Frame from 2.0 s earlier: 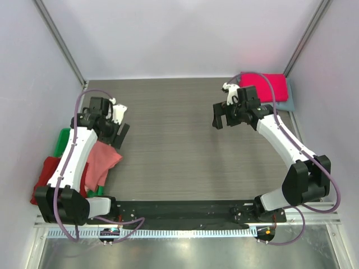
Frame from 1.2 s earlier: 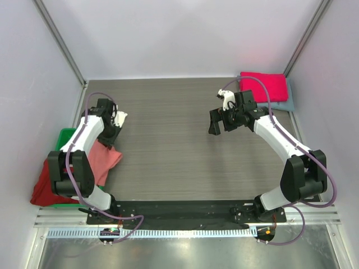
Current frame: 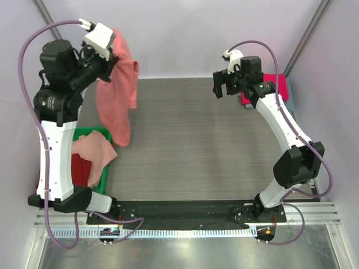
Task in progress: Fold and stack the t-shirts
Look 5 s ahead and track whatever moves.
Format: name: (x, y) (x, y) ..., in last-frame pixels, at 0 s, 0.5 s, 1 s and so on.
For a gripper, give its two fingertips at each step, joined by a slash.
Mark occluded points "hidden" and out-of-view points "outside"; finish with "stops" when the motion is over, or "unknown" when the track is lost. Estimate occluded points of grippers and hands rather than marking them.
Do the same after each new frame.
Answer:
salmon pink t-shirt: (117, 90) (177, 85) (175, 127) (165, 129) (164, 129) (164, 129) (167, 126) (186, 110) (204, 117) (179, 123) (175, 133)
robot's left gripper: (119, 57)/(119, 57) (159, 36)/(159, 36) (135, 115)/(140, 115) (126, 118)/(137, 117) (125, 117)/(137, 117) (125, 118)/(137, 117) (125, 118)/(138, 118) (123, 110)/(136, 111) (132, 105)/(143, 106) (131, 95)/(142, 96) (138, 112)/(145, 114)
robot's right gripper: (214, 90)/(232, 83) (227, 88)/(247, 80) (226, 114)/(241, 103) (214, 126)/(219, 116) (210, 123)/(210, 115) (208, 120)/(208, 115) (207, 119)/(207, 119) (202, 76)/(202, 76) (194, 76)/(194, 76) (194, 25)/(194, 25) (219, 103)/(219, 103)

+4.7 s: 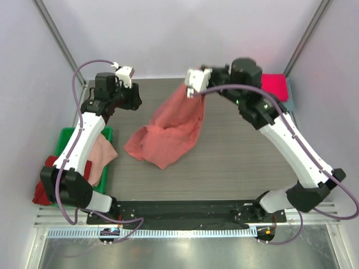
salmon pink t-shirt: (170, 128) (178, 136) (187, 143) (188, 143) (185, 120) (183, 107) (188, 141) (182, 143) stops
robot's left gripper: (132, 100)/(141, 102) (143, 121)/(150, 124) (152, 127)/(158, 129) (159, 134)/(159, 134) (138, 88)/(138, 88) (130, 96)/(130, 96) (148, 113)/(149, 114) (142, 102)/(147, 105) (142, 109)/(147, 112) (141, 111)/(146, 113) (142, 113)/(147, 116)
robot's right gripper: (202, 67)/(203, 67) (223, 105)/(223, 105) (227, 108)/(227, 108) (228, 109)/(228, 109) (235, 75)/(235, 75) (249, 60)/(249, 60) (236, 98)/(237, 97) (245, 124)/(248, 115) (234, 156)/(233, 149) (232, 157)/(229, 151) (232, 156)/(229, 150)

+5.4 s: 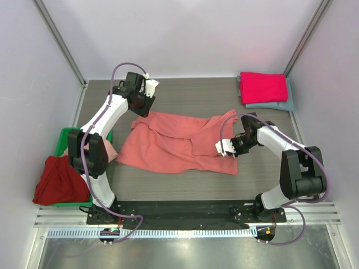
salmon pink t-shirt: (182, 143) (183, 143) (186, 140) (186, 140) (186, 140) (185, 140) (185, 140) (183, 134) (181, 122) (181, 128) (181, 129)
robot's left gripper: (143, 113)/(148, 115) (135, 105)/(143, 109) (134, 117)/(139, 120) (131, 126)/(135, 128) (133, 127)/(136, 128) (133, 126)/(135, 127) (134, 123)/(134, 123) (125, 99)/(125, 99) (120, 91)/(120, 91) (134, 105)/(138, 107) (131, 114)/(134, 115)
robot's right gripper: (230, 153)/(230, 152) (236, 95)/(236, 95) (235, 90)/(235, 90) (233, 89)/(233, 89) (232, 90)/(232, 90) (231, 91)/(231, 91) (230, 92)/(230, 92) (232, 79)/(232, 79) (242, 63)/(242, 63) (235, 84)/(235, 84) (233, 86)/(233, 86)

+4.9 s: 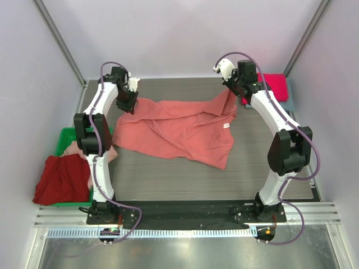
salmon pink t-shirt: (181, 128) (181, 129) (181, 129) (181, 128) (183, 125) (189, 119) (206, 94) (198, 97) (217, 134) (184, 151) (189, 139)
robot's left gripper: (130, 112)/(134, 114) (132, 118)/(136, 119) (132, 118)/(136, 119) (134, 119)/(135, 119) (130, 111)/(130, 111) (125, 93)/(125, 93) (104, 62)/(104, 62) (78, 63)/(79, 63) (39, 55)/(39, 55) (110, 74)/(110, 74) (136, 100)/(136, 100)
robot's right gripper: (233, 86)/(233, 86) (233, 89)/(233, 89) (233, 89)/(233, 89) (233, 89)/(233, 89) (238, 82)/(238, 82) (250, 65)/(250, 65) (297, 17)/(297, 17) outside outside (268, 52)/(268, 52) (241, 76)/(241, 76)

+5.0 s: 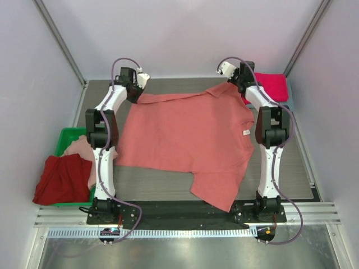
salmon pink t-shirt: (190, 138) (191, 132) (190, 131) (190, 132) (189, 136) (189, 141) (188, 143) stops
robot's left gripper: (136, 101)/(136, 101) (134, 84)/(134, 84) (134, 82)/(134, 82) (133, 77)/(133, 77) (131, 88)/(132, 88) (128, 92)/(128, 92) (127, 97)/(127, 97) (127, 101)/(127, 101) (127, 97)/(127, 97) (127, 106)/(127, 106) (119, 111)/(125, 115)
robot's right gripper: (241, 77)/(241, 77) (242, 67)/(242, 67) (244, 66)/(244, 66) (245, 72)/(245, 72) (248, 79)/(248, 79) (241, 98)/(241, 98) (247, 100)/(247, 100) (245, 108)/(245, 108) (245, 107)/(245, 107) (244, 110)/(244, 110) (236, 125)/(241, 119)

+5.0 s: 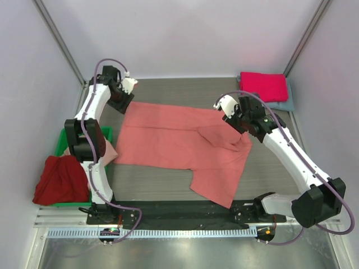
salmon pink t-shirt: (188, 146) (188, 146) (188, 146) (188, 146) (188, 146) (188, 146) (191, 139) (195, 99) (197, 128) (192, 158) (192, 156)
robot's left gripper: (118, 108)/(125, 113) (124, 107)/(132, 111) (121, 105)/(132, 108) (123, 104)/(135, 106) (125, 103)/(135, 104) (132, 103)/(134, 103) (133, 99)/(133, 99) (111, 81)/(111, 81) (96, 96)/(97, 97) (118, 123)/(118, 123) (124, 124)/(124, 125)
robot's right gripper: (236, 125)/(241, 119) (254, 110)/(259, 107) (249, 109)/(254, 107) (247, 115)/(252, 113) (249, 114)/(250, 114) (249, 114)/(250, 114) (251, 109)/(252, 109) (279, 71)/(280, 70) (306, 99)/(308, 98) (266, 113)/(267, 113) (251, 120)/(251, 120)

